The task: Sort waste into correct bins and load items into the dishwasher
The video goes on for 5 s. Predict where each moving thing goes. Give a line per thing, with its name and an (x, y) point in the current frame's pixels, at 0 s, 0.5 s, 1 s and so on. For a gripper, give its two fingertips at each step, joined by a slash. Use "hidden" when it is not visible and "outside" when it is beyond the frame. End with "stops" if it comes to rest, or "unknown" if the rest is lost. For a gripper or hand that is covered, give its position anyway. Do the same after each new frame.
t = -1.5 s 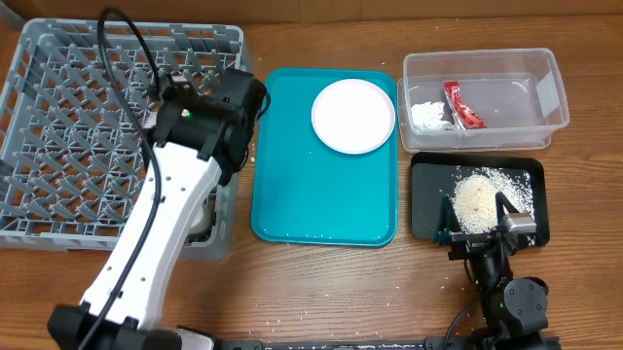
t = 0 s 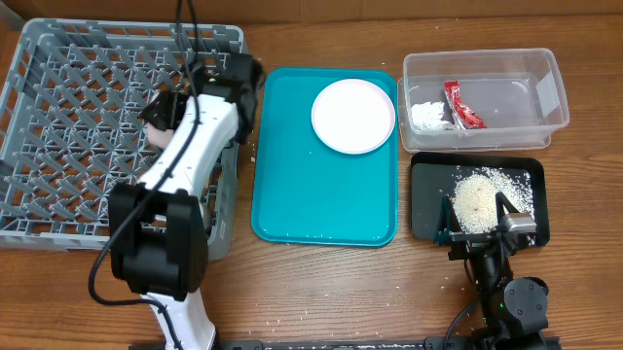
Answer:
pale pink plate: (353, 116) (353, 116) (359, 120) (349, 137) (238, 105) (138, 81) (114, 98) (115, 121) hidden hidden (120, 128)
robot's left gripper: (145, 115)/(171, 124) (271, 71)/(307, 74) (318, 133)/(344, 128) (321, 158)/(321, 158) (193, 104)/(193, 104) (83, 75)/(83, 75) (54, 96)/(54, 96) (77, 105)/(77, 105) (74, 93)/(108, 92) (190, 144)/(218, 148) (193, 164)/(256, 178)

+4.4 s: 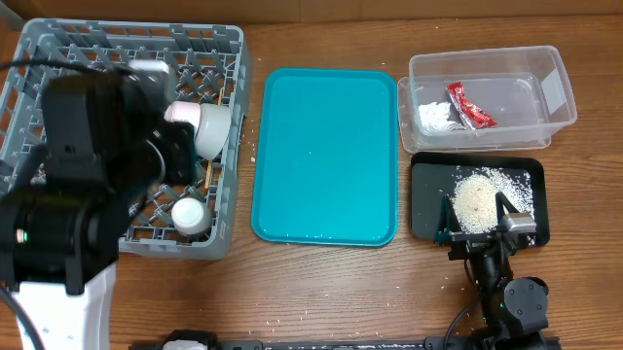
robot's left gripper: (174, 134)/(198, 136) (193, 164)/(256, 178) (193, 164)/(256, 178) (185, 166)/(250, 181) (171, 153)/(240, 177) (196, 201)/(252, 217) (208, 199)/(259, 212) stops

